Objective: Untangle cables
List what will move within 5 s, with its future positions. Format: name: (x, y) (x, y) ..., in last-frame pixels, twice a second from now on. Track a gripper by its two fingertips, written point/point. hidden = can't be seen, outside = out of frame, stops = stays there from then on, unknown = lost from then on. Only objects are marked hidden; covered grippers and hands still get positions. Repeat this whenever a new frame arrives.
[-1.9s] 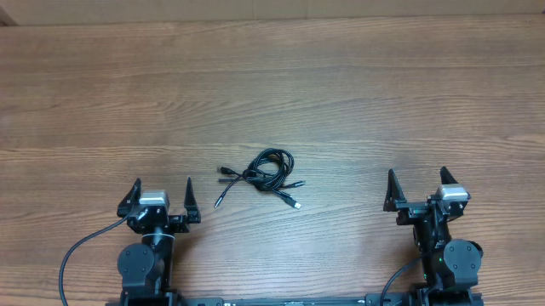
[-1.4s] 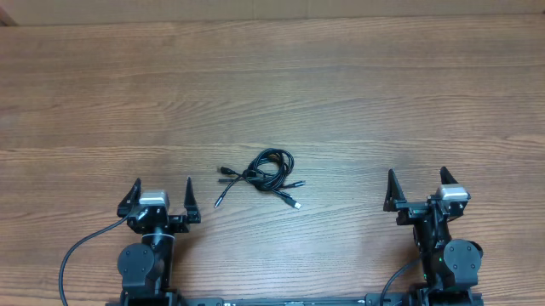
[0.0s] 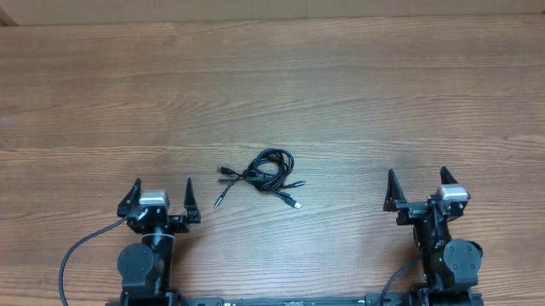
robot's left gripper: (142, 181)/(188, 179) (142, 181)/(188, 179) (142, 181)/(188, 179) (141, 180)/(187, 178) (157, 167)/(205, 177) (157, 164)/(211, 190) (178, 128)/(222, 157) (197, 119)/(231, 129) (238, 140)/(238, 140) (251, 147)/(258, 151) (252, 147)/(260, 153)

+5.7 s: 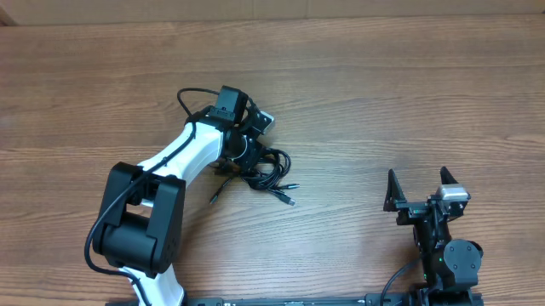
black cable bundle: (261, 173) (251, 158) (252, 146) (252, 144) (252, 143) (252, 143) (255, 143) (263, 142) stops
robot's left gripper: (255, 156)/(256, 157) (236, 137)/(236, 137) (237, 134)/(237, 134) (238, 132)/(238, 132) (237, 131)/(237, 131) (237, 131)/(237, 131) (241, 132)/(241, 132) (252, 131)/(252, 131) stops
robot's right gripper: (397, 172)/(445, 168) (393, 169)/(427, 171) (374, 182)/(402, 185) (375, 134)/(409, 146) (357, 147)/(389, 165) (353, 152)/(386, 171) (353, 152)/(386, 171) (348, 136)/(377, 155) (306, 152)/(313, 156) (249, 163)/(264, 172) (261, 185)/(262, 185)

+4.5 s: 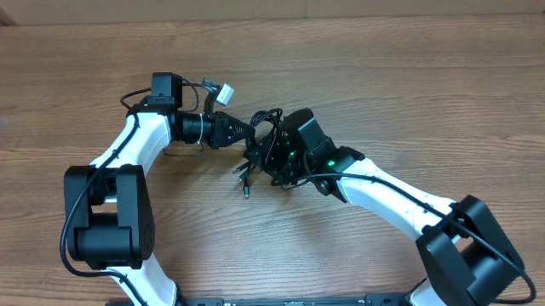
black cable bundle: (263, 142) (264, 141) (267, 143) (274, 144) (278, 146) (279, 148) (280, 149) (280, 151) (279, 153) (278, 154) (274, 155)
robot's left gripper: (253, 130)/(253, 130) (252, 130)/(252, 130) (251, 131)/(251, 131) (258, 134)/(258, 134) (272, 138)/(272, 138) (274, 139)/(274, 139) (273, 139)/(274, 139) (274, 139)/(274, 139) (274, 139)/(274, 139) (271, 137)/(275, 141) (252, 138)/(270, 145)
robot's right gripper: (249, 163)/(264, 172) (261, 185)/(262, 185) (283, 189)/(284, 189) (290, 167)/(301, 173) (286, 153)/(290, 156) (288, 162)/(290, 163) (293, 161)/(294, 161) (306, 167)/(306, 167) (286, 156)/(295, 159) (287, 163)/(297, 166) (282, 156)/(295, 160)

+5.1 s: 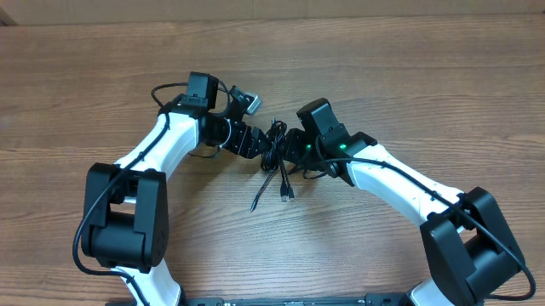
black cable bundle: (273, 156) (272, 156) (272, 156) (272, 156) (270, 157) (273, 159) (276, 159) (267, 152) (259, 146) stops
robot's left gripper: (252, 137)/(271, 146) (241, 135)/(267, 143) (240, 132)/(264, 140) (257, 132)/(282, 146) (264, 140)/(274, 145) (268, 140)/(268, 140) (277, 146)/(278, 146) (270, 137)/(271, 137) (247, 130)/(247, 130) stops
robot's right gripper: (281, 156)/(295, 160) (280, 161)/(298, 166) (287, 165)/(306, 172) (317, 163)/(339, 175) (313, 163)/(338, 176) (301, 163)/(315, 171) (294, 164)/(299, 168) (282, 174)/(287, 176) (261, 180)/(280, 182) (261, 174)/(279, 174) (254, 164)/(276, 164)

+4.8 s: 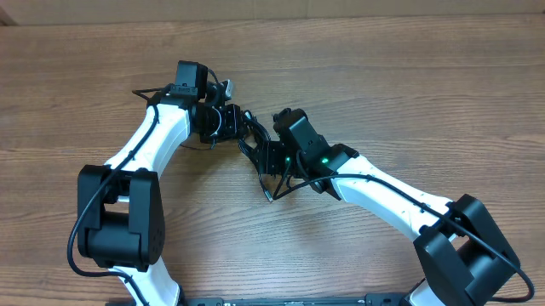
robot's right gripper: (255, 165)/(276, 164) (248, 159)/(271, 158) (253, 178)/(273, 176) (261, 183)/(270, 182) (261, 184)/(269, 184) (261, 189)/(261, 189) (261, 180)/(261, 180) (259, 168)/(261, 168) (262, 190)/(274, 190) (266, 191)/(268, 191) (258, 191)/(277, 190)

